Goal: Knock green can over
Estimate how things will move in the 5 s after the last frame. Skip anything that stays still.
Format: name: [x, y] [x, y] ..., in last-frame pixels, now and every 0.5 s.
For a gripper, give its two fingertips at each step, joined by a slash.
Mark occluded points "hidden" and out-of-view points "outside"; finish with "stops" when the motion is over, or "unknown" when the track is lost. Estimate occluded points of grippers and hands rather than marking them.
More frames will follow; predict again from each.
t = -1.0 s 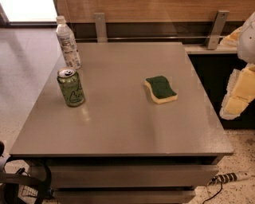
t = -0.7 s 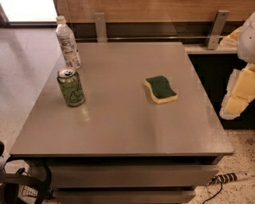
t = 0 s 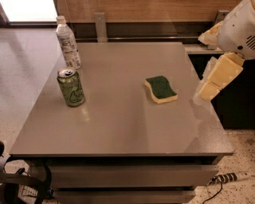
robot gripper: [197, 102]/[200, 39] [164, 104]/[170, 42] [131, 106]/[141, 46] [126, 105]/[136, 44] [122, 103]/[133, 43] [113, 98]/[128, 43] [98, 92]/[118, 45] [83, 94]/[107, 50] [65, 100]/[92, 59] [57, 102]/[81, 64] [55, 97]/[76, 67]

